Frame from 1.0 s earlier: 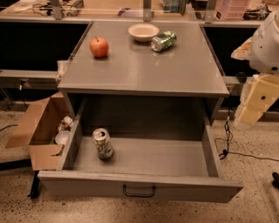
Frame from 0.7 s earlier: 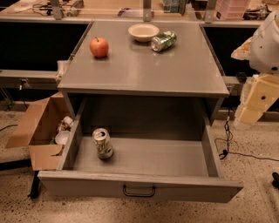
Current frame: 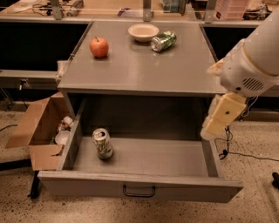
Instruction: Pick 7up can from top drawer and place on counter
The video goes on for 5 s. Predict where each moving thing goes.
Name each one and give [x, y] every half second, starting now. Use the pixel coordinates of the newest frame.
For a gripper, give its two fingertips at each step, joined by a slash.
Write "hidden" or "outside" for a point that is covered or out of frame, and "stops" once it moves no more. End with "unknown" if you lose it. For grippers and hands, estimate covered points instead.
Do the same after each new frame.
robot gripper with yellow fingers: [205, 137]/[208, 71] [178, 135]/[185, 74] [150, 134]/[162, 76] [127, 136]/[142, 82] [113, 144]/[128, 93] [106, 148]/[122, 97] [99, 154]/[114, 103] [96, 158]/[109, 111] [94, 159]/[107, 117] [93, 152]/[103, 122] [93, 144]/[100, 125]

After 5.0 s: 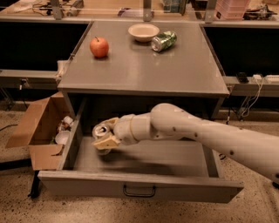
silver and green 7up can: [102, 139] [115, 127] [130, 118] [134, 105] [144, 78] [153, 64] [157, 57] [157, 56] [158, 56] stops
robot gripper with yellow fingers: [93, 144]/[100, 125] [105, 132]/[114, 110] [120, 124]/[131, 99] [123, 108]/[135, 86] [135, 78]/[148, 59] [143, 62]/[155, 48] [147, 54]/[158, 43] [146, 52]/[158, 42] [147, 51]/[159, 41] [147, 51]/[159, 41] [146, 53]/[160, 39]

